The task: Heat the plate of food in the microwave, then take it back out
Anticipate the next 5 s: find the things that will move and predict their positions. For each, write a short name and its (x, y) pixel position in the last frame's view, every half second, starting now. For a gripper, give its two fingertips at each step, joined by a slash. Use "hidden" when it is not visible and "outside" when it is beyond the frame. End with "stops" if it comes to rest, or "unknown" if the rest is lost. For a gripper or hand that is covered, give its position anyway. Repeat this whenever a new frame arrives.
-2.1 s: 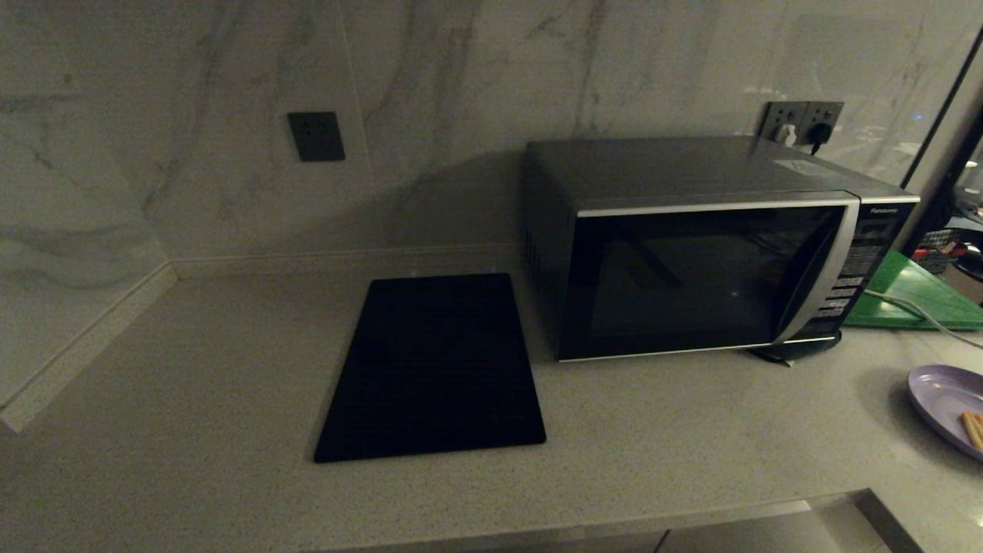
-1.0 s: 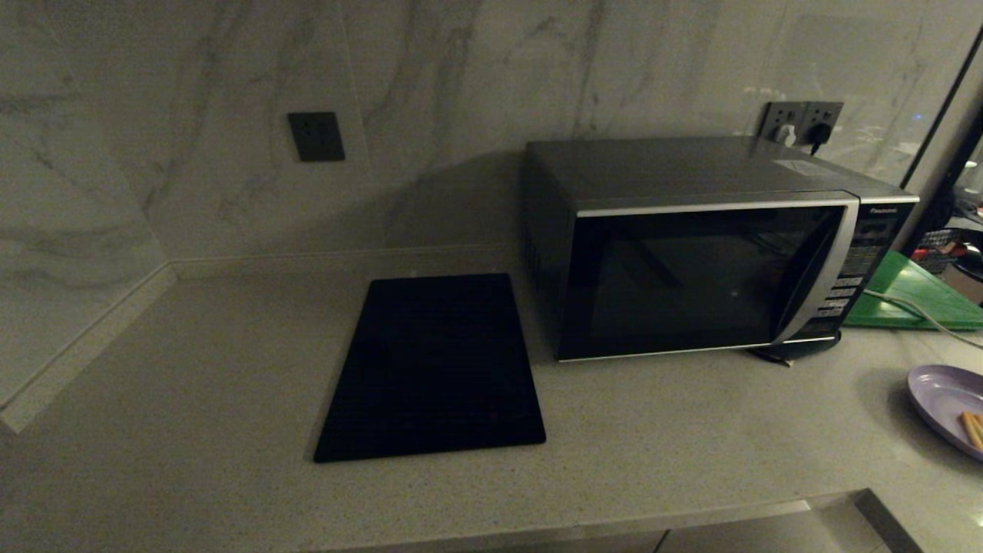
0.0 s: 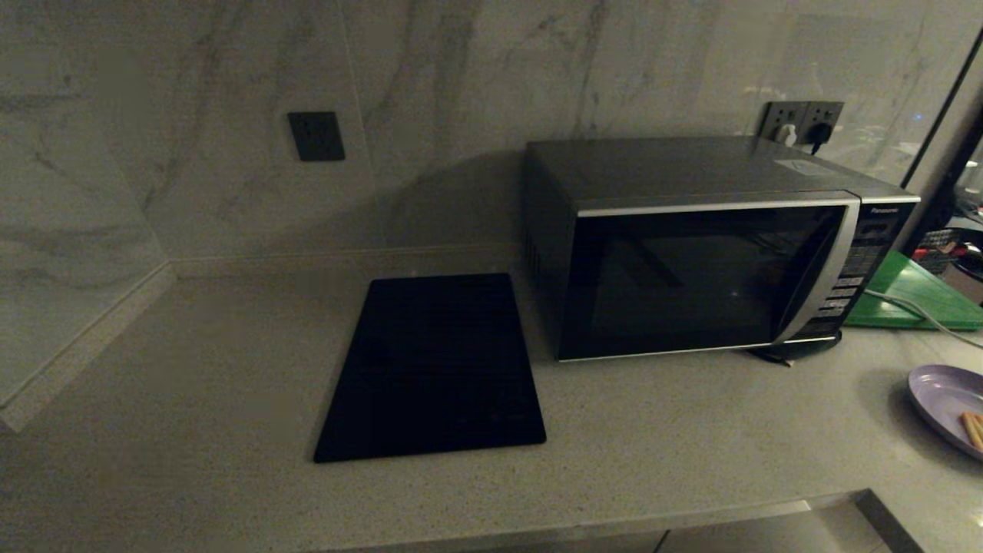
robot's right gripper: outside outside outside (944, 294)/outside (902, 298)/outside (868, 307)/(958, 349) (817, 294)/(898, 331) (792, 282)/(864, 318) (791, 275)/(857, 310) (809, 279)/(875, 315) (824, 288)/(892, 325)

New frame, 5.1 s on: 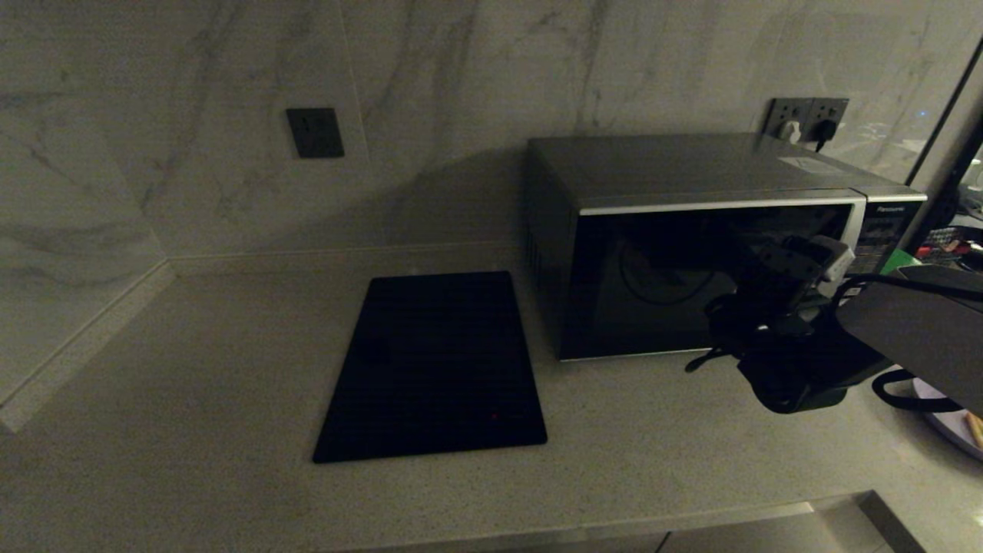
microwave door: (696, 278) (702, 277) (703, 277) (704, 279) (706, 281) (709, 283) stops
robot's right gripper: (826, 288)/(894, 325) (834, 293)/(872, 314) (835, 298)/(861, 312) (836, 301)/(863, 315) (842, 305)/(868, 320) (836, 308)/(859, 320) (825, 322)/(840, 329) (814, 296)/(873, 328) (932, 211)/outside outside outside

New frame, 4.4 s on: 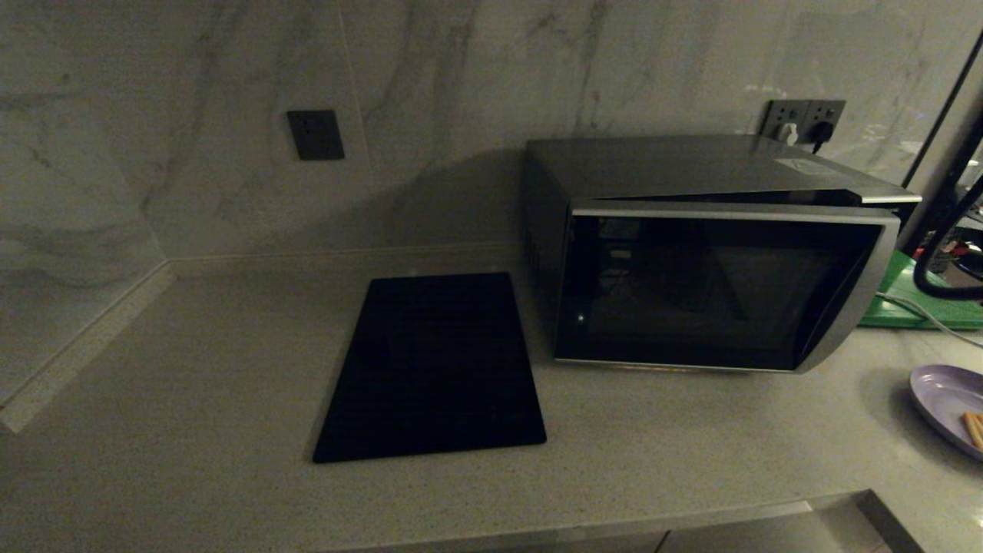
robot's right gripper: outside outside outside outside outside outside outside outside outside (919, 227)/outside (965, 219)/outside

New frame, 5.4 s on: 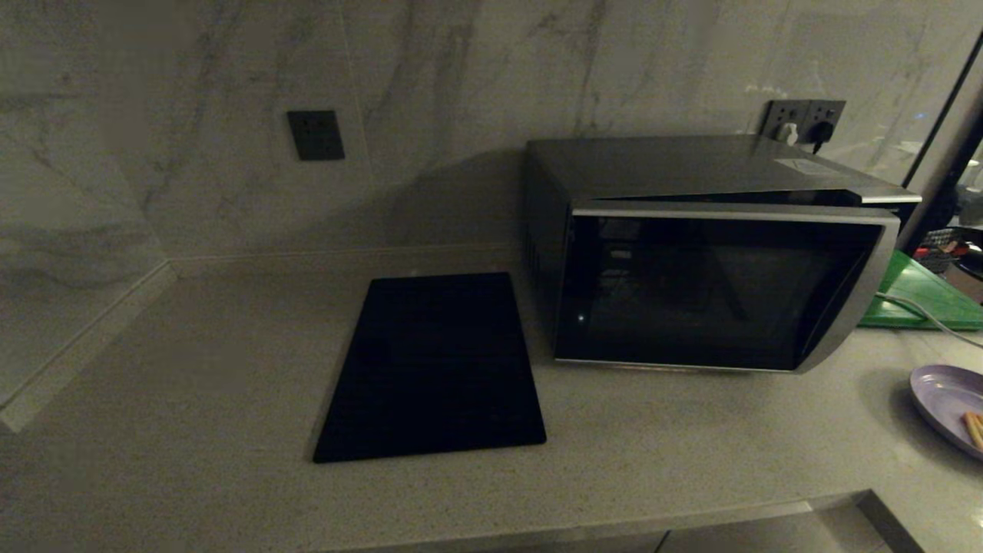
microwave door: (716, 286) (716, 286) (716, 286) (716, 286) (716, 286) (716, 286) (718, 288) (723, 295) (732, 306) (748, 332) (745, 353)
robot's right gripper: (967, 214)/outside (936, 213)/outside (925, 178)/outside (934, 189)/outside (913, 189)/(915, 190) (868, 192)/(870, 192) (851, 204)/(853, 204) (849, 211)/(851, 211) (864, 239)/(866, 239) (896, 233)/(898, 233) (916, 244)/(918, 245)

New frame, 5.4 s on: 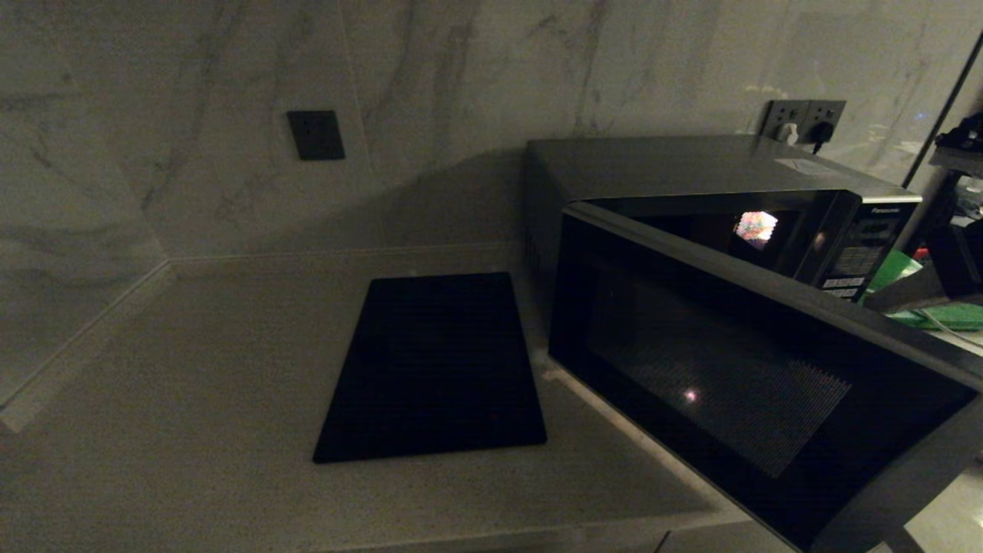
microwave door: (743, 370) (736, 377) (721, 388) (702, 399) (674, 407) (645, 415) (635, 417) (630, 417) stops
robot's right gripper: (875, 305)/(877, 306) (866, 342)/(868, 342) (860, 364)/(862, 364) (839, 405)/(840, 404) (822, 443)/(823, 442) (829, 438)/(830, 437) (955, 357)/(957, 358) outside outside outside outside

